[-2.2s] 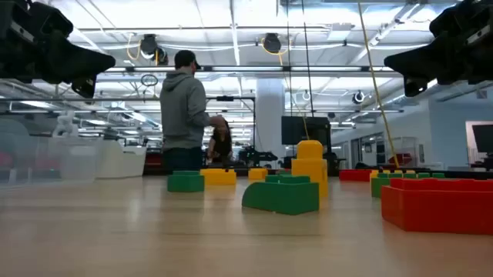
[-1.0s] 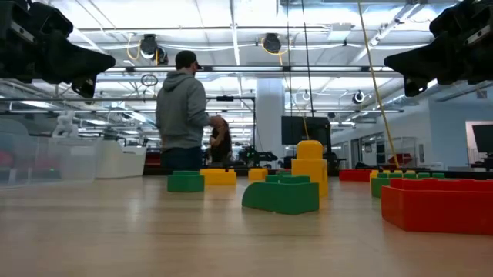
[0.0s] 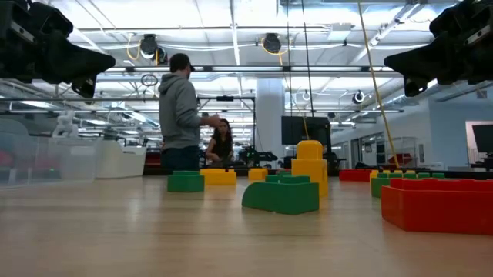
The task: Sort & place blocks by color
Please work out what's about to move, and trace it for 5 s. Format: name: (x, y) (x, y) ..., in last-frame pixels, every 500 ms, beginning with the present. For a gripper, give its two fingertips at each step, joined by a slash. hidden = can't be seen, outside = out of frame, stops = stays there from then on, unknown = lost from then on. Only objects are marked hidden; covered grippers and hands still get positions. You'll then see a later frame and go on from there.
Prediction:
robot's left gripper: (114, 61)/(113, 60) (114, 61)/(113, 60) (115, 60)/(114, 59) (115, 59)/(114, 58) (125, 40)/(125, 38) (146, 42)/(155, 36) (176, 38)/(186, 34) (173, 31)/(182, 26) stops
robot's right gripper: (389, 64)/(389, 64) (388, 58)/(388, 58) (388, 57)/(388, 57) (379, 36)/(379, 36) (360, 10)/(361, 13) (316, 34)/(323, 34) (334, 85)/(337, 84) (362, 146)/(364, 140) (359, 162)/(364, 159) (362, 174)/(367, 171) (362, 176)/(363, 174)

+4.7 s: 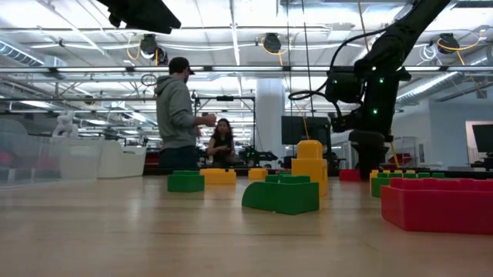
red block: (357, 175) (356, 175) (295, 57) (272, 15) (258, 15) (256, 15) (249, 19) (218, 33) (165, 55) (69, 93) (38, 120)
robot's left gripper: (173, 31)/(182, 26) (173, 31)/(182, 26) (192, 16)/(197, 9) (236, 7)/outside outside (252, 6)/outside (252, 11)/(255, 3) (239, 17)/(243, 10) (157, 62)/(162, 55) (70, 96)/(78, 94) (34, 114)/(42, 116)
robot's right gripper: (363, 177)/(367, 174) (361, 174)/(362, 173) (298, 50)/(296, 57) (277, 18)/(273, 24) (260, 19)/(259, 23) (258, 19)/(256, 24) (257, 16)/(256, 21) (263, 56)/(265, 61) (272, 61)/(276, 63) (278, 61)/(281, 61) (279, 60)/(282, 61)

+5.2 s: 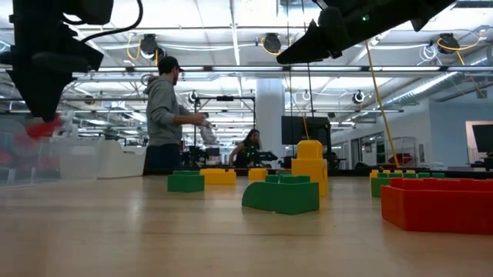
red block: (44, 127) (55, 171) stops
green block: (295, 175) (295, 175) (295, 175) (295, 175) (295, 175) (284, 139) (269, 94) (263, 62) (264, 53) (266, 58) (265, 60)
robot's left gripper: (36, 117)/(47, 121) (66, 107)/(79, 111) (202, 27)/(211, 13) (209, 64)/(217, 56) (209, 67)/(217, 59) (209, 68)/(217, 59) (211, 65)/(219, 55) (231, 66)/(236, 63) (249, 59)/(258, 50) (248, 67)/(253, 55) (249, 60)/(257, 49)
robot's right gripper: (279, 59)/(282, 61) (279, 62)/(282, 63) (304, 130)/(305, 129) (303, 158)/(304, 156) (304, 167)/(306, 163) (303, 182)/(304, 176) (284, 129)/(284, 127) (269, 57)/(269, 58) (272, 60)/(269, 61) stops

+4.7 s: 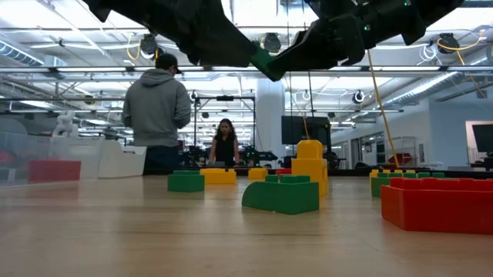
green block: (266, 62) (264, 58) (263, 58) (253, 70) (210, 89) (159, 111) (129, 124) hidden hidden hidden hidden
robot's left gripper: (248, 64)/(255, 53) (251, 55)/(260, 42) (252, 56)/(259, 44) (251, 59)/(256, 53) (203, 80)/(211, 80) (150, 108)/(160, 110) (117, 119)/(129, 123) (114, 120)/(132, 126) (168, 113)/(187, 109) (216, 68)/(222, 55) (220, 70)/(225, 59)
robot's right gripper: (271, 65)/(269, 66) (270, 63)/(268, 63) (269, 60)/(267, 61) (268, 61)/(267, 64) (269, 59)/(270, 62) (286, 38)/(284, 44) (301, 30)/(298, 37) (301, 30)/(298, 38) (314, 82)/(315, 80) (326, 111)/(328, 110) (375, 152)/(373, 151)

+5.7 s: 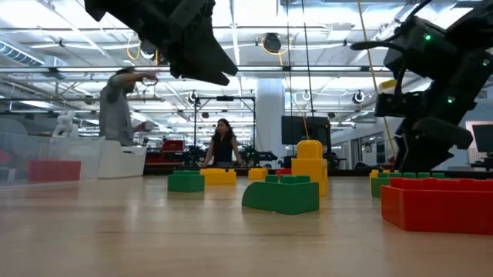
yellow block: (393, 178) (361, 132) (329, 86) (304, 53) (289, 40) (277, 43) (275, 45) (277, 48) (273, 50) (262, 49) (181, 58)
robot's left gripper: (229, 82)/(236, 72) (233, 76)/(240, 65) (238, 64)/(245, 50) (251, 44)/(256, 25) (258, 46)/(265, 26) (265, 49)/(271, 27) (265, 49)/(271, 27) (275, 52)/(281, 39) (275, 51)/(279, 42) (267, 41)/(271, 33) (189, 57)/(190, 43)
robot's right gripper: (400, 183)/(395, 178) (387, 179)/(384, 177) (325, 99)/(322, 101) (301, 43)/(298, 47) (290, 43)/(287, 48) (277, 50)/(274, 54) (276, 49)/(273, 53) (278, 53)/(274, 57) (278, 58)/(275, 64) (285, 86)/(282, 89) (289, 94)/(285, 96)

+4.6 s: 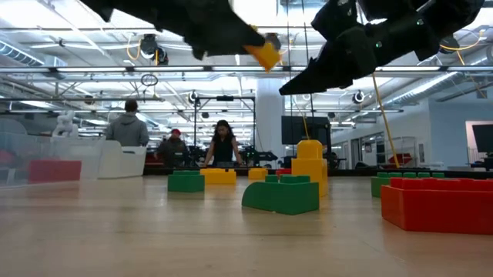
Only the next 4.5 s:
yellow block: (260, 48) (162, 60) (31, 76) hidden hidden hidden hidden hidden hidden hidden
robot's left gripper: (257, 47)/(261, 40) (162, 65)/(163, 50) (34, 86)/(33, 67) outside outside outside outside outside outside outside
robot's right gripper: (286, 90)/(283, 93) (291, 93)/(287, 95) (298, 83)/(294, 85) stops

